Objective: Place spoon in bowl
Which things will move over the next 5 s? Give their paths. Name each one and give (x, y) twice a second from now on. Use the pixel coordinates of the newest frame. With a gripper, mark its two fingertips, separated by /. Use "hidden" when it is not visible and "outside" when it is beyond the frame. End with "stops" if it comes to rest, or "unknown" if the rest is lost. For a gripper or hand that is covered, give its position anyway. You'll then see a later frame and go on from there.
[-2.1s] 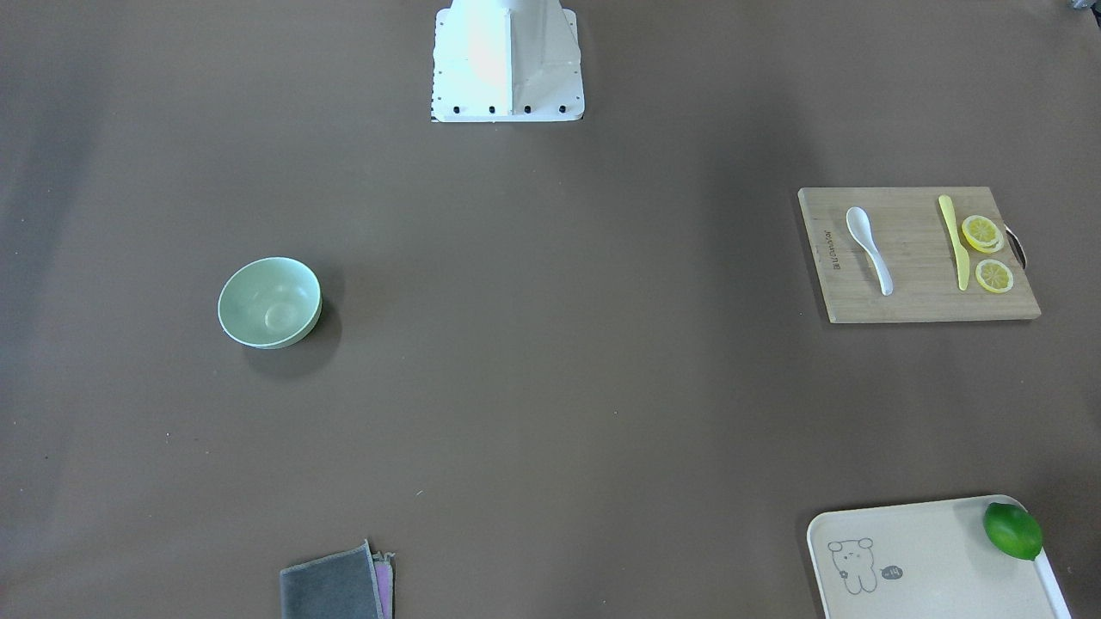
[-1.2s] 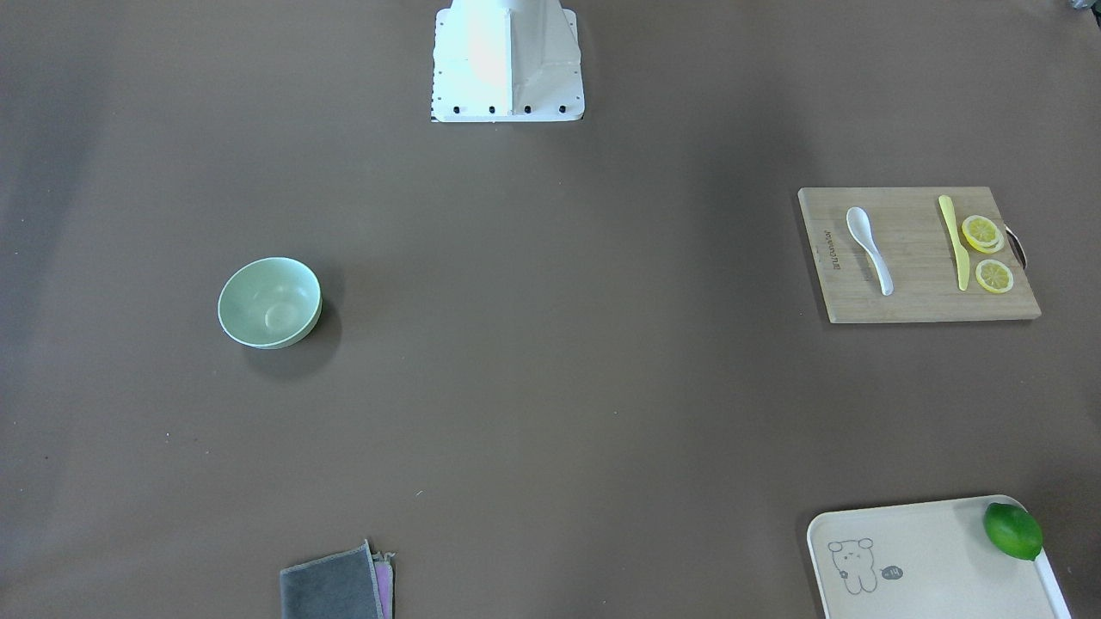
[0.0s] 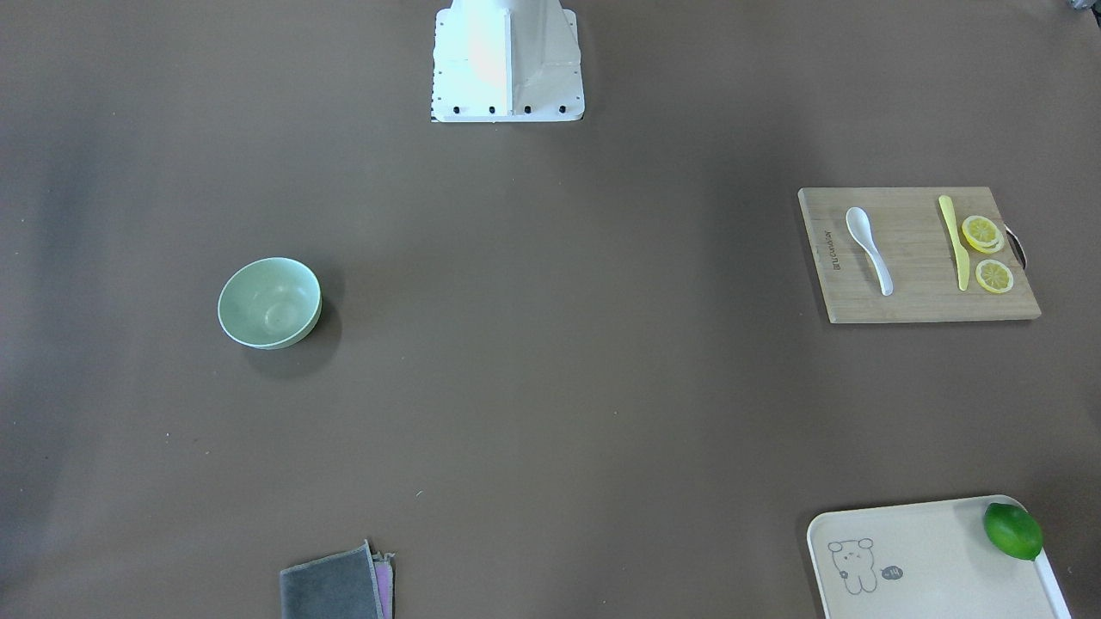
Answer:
pale green bowl: (270, 303) (270, 303) (270, 303) (270, 303) (293, 297) (347, 283) (400, 277) (453, 273) (506, 269) (520, 268) (520, 268)
robot's left gripper: outside outside/(1056, 213) outside/(1046, 214) outside/(1046, 214) outside/(1046, 214) outside/(1046, 214) outside/(1040, 214) outside/(1033, 215) (1093, 238)/(1028, 216) (1018, 220)/(968, 213) (940, 233)/(895, 236)
robot's right gripper: outside (103, 309)/(40, 310) (247, 311)/(194, 308) (251, 300)/(206, 297) (246, 298)/(222, 296) (286, 289)/(283, 289) (424, 257)/(421, 256) (484, 262)/(475, 260) (488, 270)/(437, 266) (290, 298)/(210, 305) (10, 282)/outside

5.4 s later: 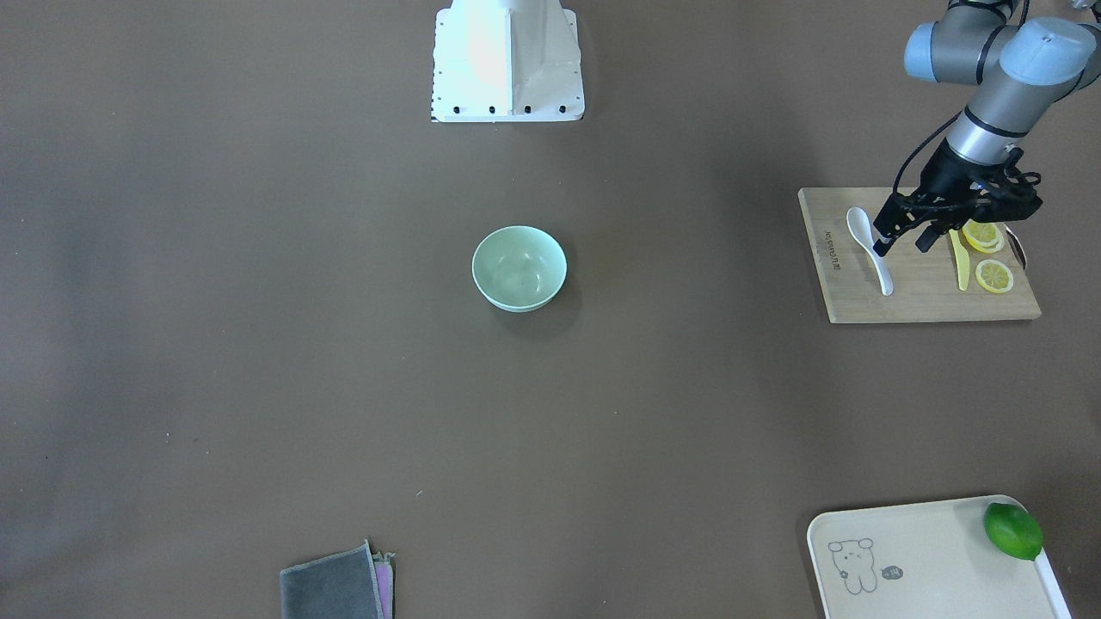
white spoon: (869, 248) (869, 248) (870, 249) (814, 255) (705, 267) (586, 260) (531, 269) (530, 278) (532, 287) stops
robot's left gripper: (920, 250)/(878, 254) (897, 265)/(868, 267) (888, 267)/(872, 268) (867, 275)/(858, 275) (753, 299)/(744, 300) (599, 283)/(590, 284) (545, 272)/(534, 273) (579, 263)/(532, 265) (730, 249)/(668, 248) (1027, 245)/(950, 233) outside

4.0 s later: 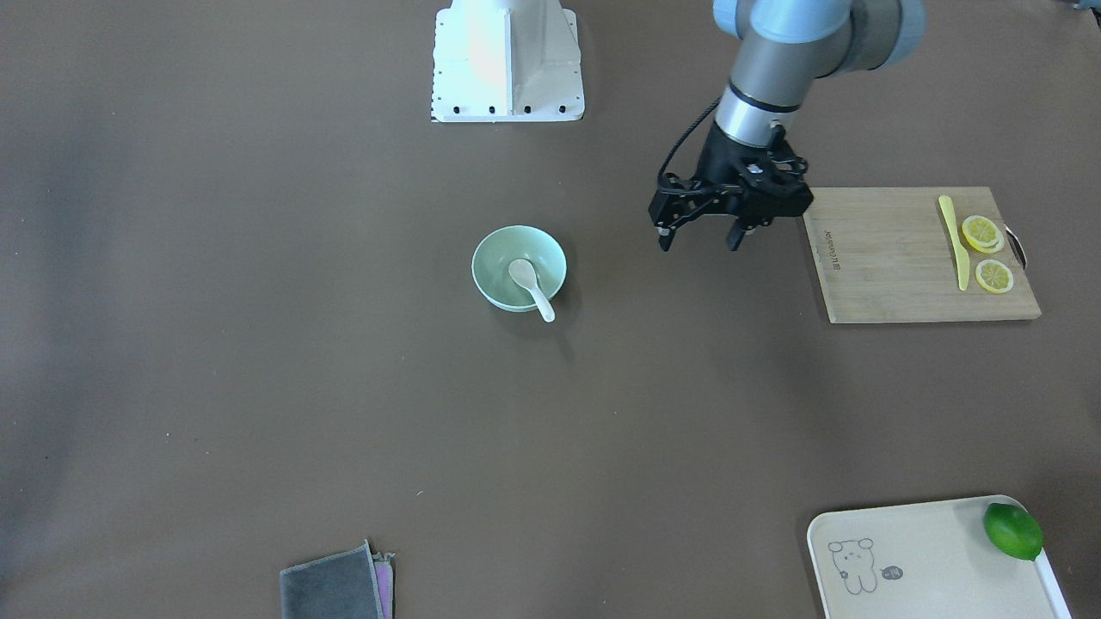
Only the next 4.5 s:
robot's left gripper: (725, 249)/(664, 249) (1021, 245)/(944, 234) outside outside outside outside outside outside stops

